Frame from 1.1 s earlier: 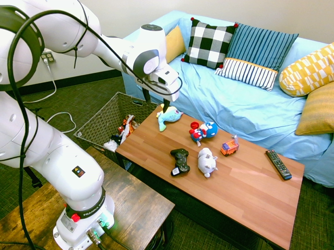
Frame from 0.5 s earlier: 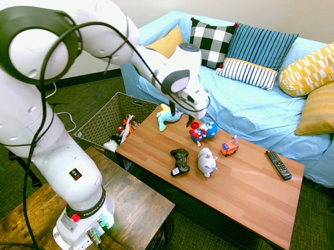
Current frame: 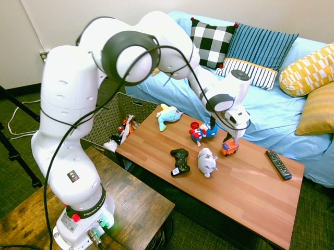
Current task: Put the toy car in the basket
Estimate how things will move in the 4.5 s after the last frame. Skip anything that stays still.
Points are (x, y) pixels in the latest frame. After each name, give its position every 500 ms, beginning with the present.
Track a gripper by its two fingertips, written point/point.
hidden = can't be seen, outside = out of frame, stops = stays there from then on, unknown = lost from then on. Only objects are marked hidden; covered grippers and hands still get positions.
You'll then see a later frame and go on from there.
orange toy truck: (230, 147) (230, 147) (230, 147) (228, 137) (225, 122) (179, 93) (101, 89) (112, 110) (115, 142) hidden
gripper: (223, 140)/(212, 128) (233, 149)/(223, 138) (236, 151)/(226, 141) (233, 150)/(227, 143) (233, 133)/(227, 127) (193, 94)/(186, 92) (106, 87)/(100, 86) (113, 85)/(107, 84) (119, 77)/(110, 75) (141, 75)/(132, 69)

